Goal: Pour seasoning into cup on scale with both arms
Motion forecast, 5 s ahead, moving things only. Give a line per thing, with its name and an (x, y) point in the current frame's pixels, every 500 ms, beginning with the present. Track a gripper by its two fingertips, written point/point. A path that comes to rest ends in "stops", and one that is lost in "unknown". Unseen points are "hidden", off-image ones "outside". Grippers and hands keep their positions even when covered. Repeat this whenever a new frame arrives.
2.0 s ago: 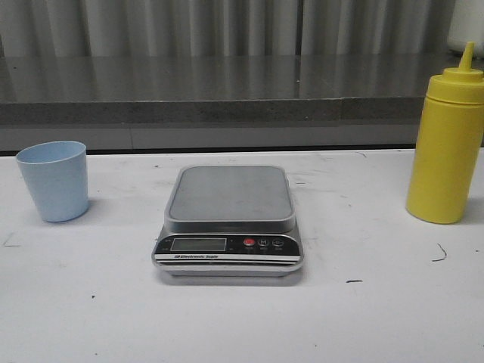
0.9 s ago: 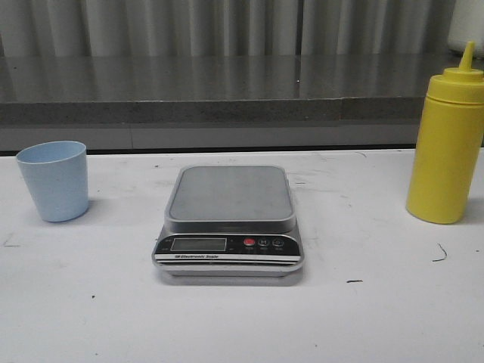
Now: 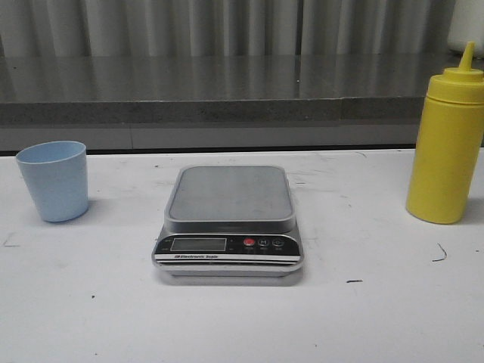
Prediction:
light blue plastic cup: (54, 181) (54, 181) (54, 181) (54, 181) (54, 181) (54, 181) (54, 181) (65, 164) (77, 143) (90, 123) (200, 73)
robot's left gripper: outside outside outside outside outside outside outside/(26, 130) outside/(32, 170) (16, 173)/(23, 173) (53, 117)/(54, 117) (168, 54)/(170, 54)

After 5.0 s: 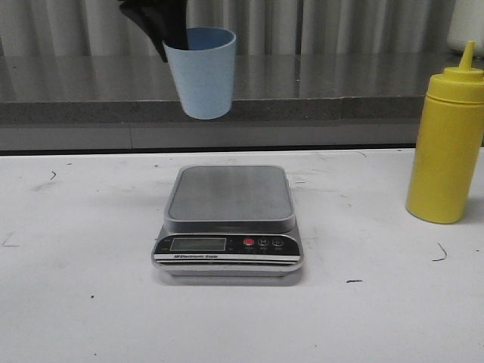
light blue plastic cup: (202, 73) (235, 118) (231, 131) (231, 138) (230, 145) (229, 150) stops
robot's left gripper: (170, 54)/(172, 54) (210, 102)/(212, 102) (204, 114)/(206, 114) (204, 133)/(206, 133) (195, 141)/(214, 142) (186, 91)/(219, 94) outside outside outside stops

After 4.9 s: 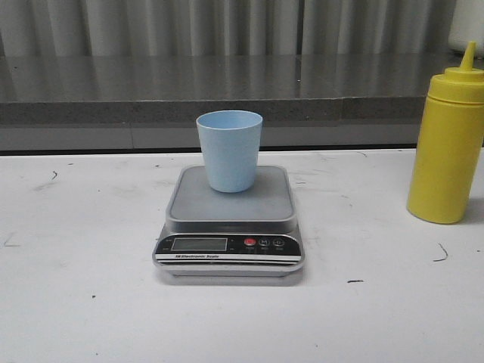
yellow squeeze bottle: (447, 141) (447, 141) (447, 141) (447, 141) (447, 141) (448, 140) (450, 129) (416, 48) (341, 39) (328, 46) (343, 30)
robot's right gripper: outside outside outside (458, 145)/outside (431, 150)/outside (410, 155)/(465, 156) (415, 153)/(458, 153) (393, 80)/(425, 45) (325, 66)/(334, 23) (320, 83)/(326, 45) (356, 67)/(357, 27)

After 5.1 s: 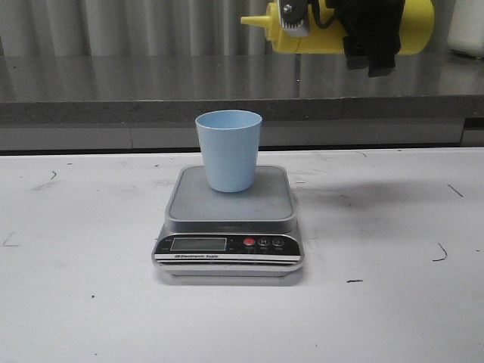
yellow squeeze bottle: (346, 26) (339, 27) (345, 26) (395, 33) (468, 47) (468, 71) (446, 103) (438, 119) (433, 129) stops
robot's right gripper: (353, 58)/(348, 17) (352, 49)/(333, 12) (343, 53)/(336, 12) (355, 13)/outside (436, 63)/(477, 43) (443, 91)/(480, 80) (406, 129)/(440, 121) (399, 145)/(432, 140) (392, 149)/(432, 142) (408, 150)/(453, 144) outside

